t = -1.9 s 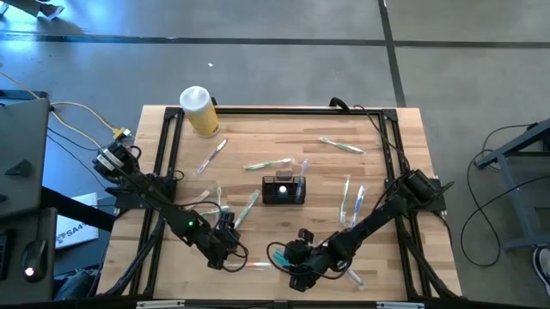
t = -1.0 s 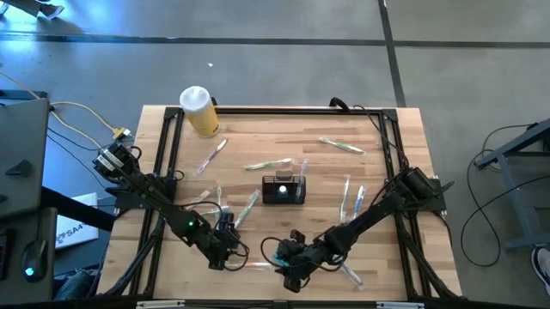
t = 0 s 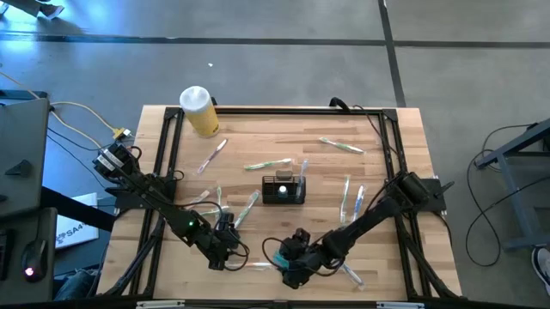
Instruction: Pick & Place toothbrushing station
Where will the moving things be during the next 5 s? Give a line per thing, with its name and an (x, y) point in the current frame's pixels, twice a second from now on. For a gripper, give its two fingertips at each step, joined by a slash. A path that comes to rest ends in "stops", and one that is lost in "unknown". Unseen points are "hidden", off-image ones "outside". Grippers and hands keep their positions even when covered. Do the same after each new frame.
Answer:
teal bottle with white cap: (284, 261) (285, 260) (282, 264) (277, 271) (273, 278) (267, 272) (261, 263) (256, 255) stops
robot's left gripper: (239, 238)/(236, 252) (240, 239)/(237, 253) (241, 239)/(239, 254) (258, 256)/(253, 272) (264, 262)/(256, 280) (266, 253)/(261, 272) (274, 237)/(271, 255) (274, 238)/(270, 257) (276, 240)/(271, 259) (277, 240)/(273, 256) (276, 244)/(274, 251)
robot's right gripper: (278, 269)/(284, 250) (281, 264)/(286, 248) (281, 261)/(282, 257) (273, 266)/(273, 261) (272, 286)/(271, 280) (261, 265)/(261, 259) (257, 257)/(257, 251) stops

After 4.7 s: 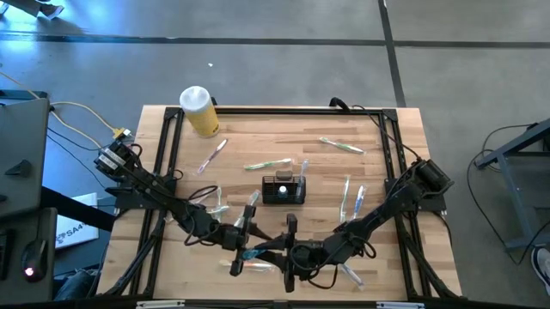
teal bottle with white cap: (255, 253) (255, 251) (255, 250) (257, 242) (255, 235) (254, 239) (259, 245) stops
robot's left gripper: (276, 243)/(274, 252) (276, 244)/(274, 252) (276, 244)/(274, 251) (272, 238)/(272, 245) (267, 221)/(266, 227) (258, 221)/(256, 222) (263, 228)/(261, 227) (263, 228)/(261, 227) (265, 223)/(264, 222) (265, 222)/(264, 222) (265, 232)/(262, 232)
robot's right gripper: (256, 255)/(257, 250) (256, 256)/(256, 250) (257, 257)/(257, 244) (276, 254)/(281, 240) (290, 254)/(296, 242) (292, 249)/(299, 237) (273, 262)/(277, 252) (264, 255)/(268, 244) (256, 255)/(259, 244) stops

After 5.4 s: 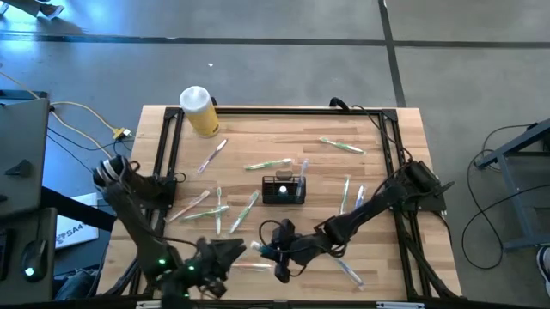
teal bottle with white cap: (264, 250) (262, 248) (262, 248) (262, 248) (262, 248) (262, 248) (262, 249) (261, 246) (262, 226) (265, 205) hidden
robot's left gripper: (246, 240)/(248, 246) (239, 241)/(236, 254) (248, 238)/(246, 251) (256, 241)/(254, 254) (261, 239)/(259, 252) (262, 241)/(259, 254) (261, 245)/(260, 251) (260, 244)/(259, 250) (255, 218)/(253, 224) (266, 184)/(264, 189) (265, 168)/(262, 173)
robot's right gripper: (261, 254)/(261, 250) (260, 253)/(260, 249) (260, 253)/(260, 249) (260, 253)/(260, 249) (259, 253)/(260, 249) (260, 253)/(260, 249) (260, 254)/(261, 249) (264, 256)/(266, 244) (280, 246)/(284, 237) (297, 254)/(301, 247) (301, 255)/(304, 250)

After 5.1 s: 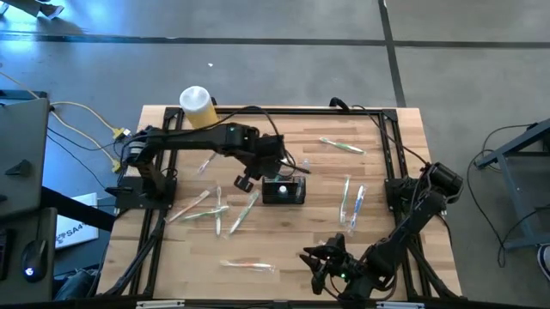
black wire caddy: (284, 190) (284, 190) (284, 190) (284, 190) (284, 190) (283, 189) (283, 189) (283, 188) (282, 185) (281, 181) (282, 178)
robot's left gripper: (267, 168)/(264, 173) (276, 170)/(273, 175) (277, 169)/(275, 174) (278, 171)/(275, 176) (278, 172)/(275, 177) (276, 171)/(273, 176) stops

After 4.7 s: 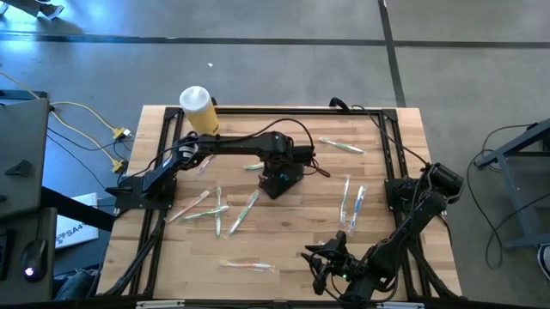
robot's left gripper: (274, 167)/(272, 172) (275, 169)/(274, 173) (278, 169)/(276, 175) (278, 169)/(276, 174) (278, 167)/(276, 173) (278, 167)/(276, 172) (278, 161)/(275, 171) (283, 156)/(279, 167) (277, 154)/(274, 166) (266, 188)/(266, 201) (238, 229)/(236, 243)

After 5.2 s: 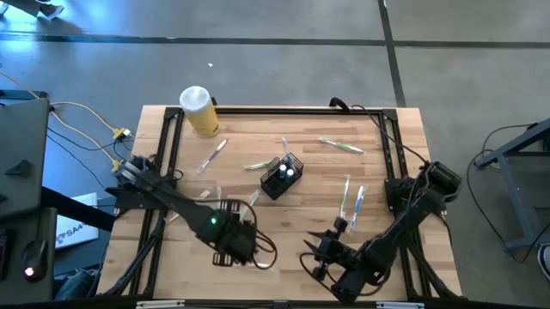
wrapped green toothbrush: (244, 212) (244, 212) (244, 212) (244, 212) (244, 212) (240, 214) (235, 221) (241, 237) (246, 251) stops
robot's left gripper: (235, 224)/(233, 237) (253, 203)/(255, 214) (251, 200)/(255, 210) (248, 199)/(252, 209) (245, 201)/(250, 209) (247, 207)/(247, 208) (245, 214)/(245, 214) (254, 238)/(254, 238) (264, 251)/(264, 251) stops
robot's right gripper: (305, 239)/(308, 232) (302, 233)/(305, 226) (301, 233)/(305, 227) (302, 234)/(305, 227) (302, 233)/(305, 227) (302, 233)/(305, 227) (301, 234)/(305, 228) (295, 243)/(299, 236) (272, 257)/(274, 249) (260, 262)/(260, 256) (268, 254)/(268, 253)

